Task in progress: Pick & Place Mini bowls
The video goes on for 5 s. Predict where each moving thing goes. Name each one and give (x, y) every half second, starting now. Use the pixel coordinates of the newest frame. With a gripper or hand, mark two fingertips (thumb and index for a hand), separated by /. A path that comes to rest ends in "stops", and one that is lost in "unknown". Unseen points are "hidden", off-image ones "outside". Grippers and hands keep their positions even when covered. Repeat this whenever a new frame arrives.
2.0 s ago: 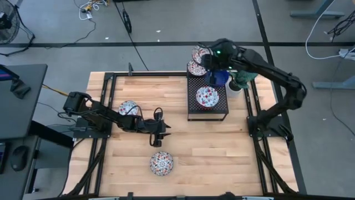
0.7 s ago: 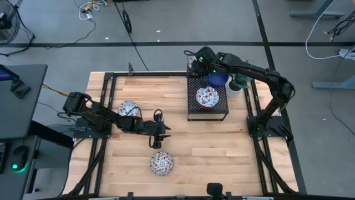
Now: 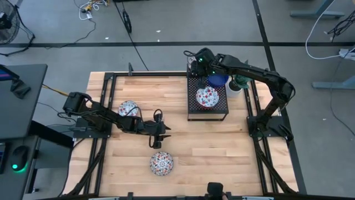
red bowl with white floral interior: (128, 109) (128, 109) (128, 109) (128, 109) (128, 109) (128, 109) (128, 109) (128, 109) (128, 109) (129, 110) (141, 117)
robot's left gripper: (171, 129)/(171, 135) (171, 129)/(171, 135) (171, 130)/(171, 136) (171, 130)/(171, 136) (165, 122)/(166, 128) (139, 120)/(140, 126) (127, 120)/(128, 126) (127, 116)/(130, 121) (131, 115)/(133, 120) (132, 118)/(132, 119) (140, 126)/(140, 127)
robot's right gripper: (195, 74)/(196, 71) (194, 74)/(196, 70) (194, 71)/(195, 71) (195, 73)/(195, 73) (185, 98)/(185, 98) (190, 147)/(190, 147) (190, 140)/(190, 140) stops

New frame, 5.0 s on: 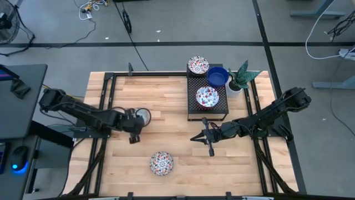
red bowl with white floral interior: (141, 117) (155, 127) (169, 137) (180, 144) (183, 142) (193, 142) (204, 143) (215, 143) (215, 110) (213, 96) (209, 94)
robot's left gripper: (140, 126)/(140, 127) (156, 136)/(156, 136) (165, 150)/(164, 150) (173, 151)/(173, 151) (175, 149)/(175, 149) (176, 148)/(175, 148) (179, 142)/(177, 146) (176, 133)/(174, 139) (173, 126)/(173, 131) stops
robot's right gripper: (191, 140)/(190, 140) (191, 142)/(191, 141) (188, 153)/(185, 146) (191, 155)/(186, 146) (190, 151)/(188, 147) (191, 150)/(189, 146) (198, 153)/(197, 153) (219, 155)/(219, 155) (218, 122)/(218, 122) (206, 102)/(206, 102) (206, 105)/(206, 104)

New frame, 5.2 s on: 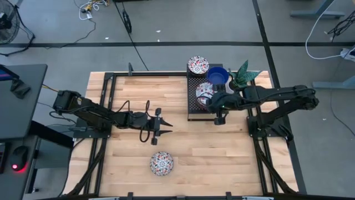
robot's left gripper: (173, 126)/(172, 131) (173, 126)/(172, 131) (173, 126)/(172, 131) (173, 126)/(172, 131) (173, 126)/(172, 131) (173, 126)/(172, 131) (173, 128)/(172, 132) (171, 133)/(170, 138) (154, 158)/(152, 163) (154, 172)/(151, 181) (155, 171)/(153, 178)
robot's right gripper: (207, 105)/(207, 104) (207, 104)/(207, 103) (206, 105)/(206, 104) (206, 106)/(206, 103) (208, 107)/(208, 102) (212, 114)/(211, 109) (208, 107)/(208, 105) (208, 111)/(208, 108) (200, 139)/(200, 136) stops

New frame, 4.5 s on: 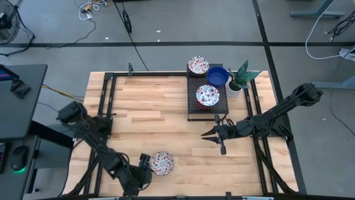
black bowl with floral mandala interior: (161, 163) (162, 163) (163, 162) (163, 160) (161, 156) (164, 150) (177, 116) (190, 74) (195, 63) (197, 59) (198, 58)
human hand: outside outside outside outside outside outside outside outside (168, 198)/(172, 194) (176, 196)/(182, 188) (178, 194)/(186, 185)
robot's left gripper: (154, 172)/(151, 181) (155, 171)/(153, 178) (159, 167)/(157, 174) (158, 167)/(157, 170) (158, 164)/(157, 167) (158, 165)/(158, 165) (173, 130)/(173, 130) (187, 82)/(187, 83) (193, 72)/(192, 73) (193, 69)/(193, 70) (194, 67)/(194, 68)
robot's right gripper: (202, 138)/(201, 136) (202, 138)/(201, 136) (202, 138)/(201, 136) (202, 139)/(202, 137) (203, 142)/(202, 139) (203, 142)/(202, 139) (205, 146)/(204, 144) (203, 142)/(203, 139) stops

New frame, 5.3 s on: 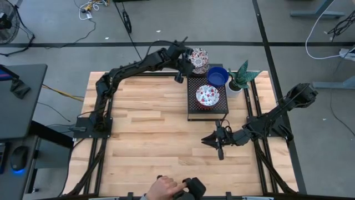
human hand: (177, 194)/(186, 184) (179, 193)/(187, 183) (181, 196)/(189, 187) (180, 196)/(188, 188) (180, 196)/(188, 186) (179, 195)/(188, 185) (178, 195)/(188, 184) (176, 196)/(185, 186) (176, 196)/(183, 188) (174, 196)/(181, 189) (165, 199)/(171, 196)
robot's left gripper: (194, 67)/(194, 68) (195, 67)/(195, 68) (197, 69)/(196, 71) (195, 71)/(194, 73) (195, 71)/(194, 72) (196, 69)/(194, 74) (196, 66)/(193, 74) (193, 68)/(191, 72) (192, 70)/(192, 71) (192, 71)/(192, 71) (182, 70)/(182, 71)

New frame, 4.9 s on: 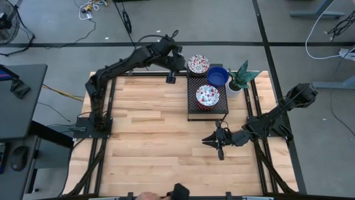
robot's left gripper: (186, 70)/(186, 70) (167, 86)/(167, 86) (147, 104)/(147, 104) (142, 107)/(142, 107) (140, 112)/(140, 112) (140, 112)/(140, 112) (140, 110)/(140, 110) (141, 109)/(141, 109) (138, 112)/(138, 112) (139, 115)/(139, 115) (140, 116)/(140, 117)
robot's right gripper: (202, 143)/(202, 141) (202, 142)/(202, 140) (199, 135)/(199, 132) (198, 133)/(198, 131) (204, 135)/(204, 133) (221, 126)/(220, 124) (225, 117)/(225, 117) (222, 114)/(222, 114) (222, 115)/(222, 114) (221, 115)/(221, 115) (220, 117)/(220, 117)

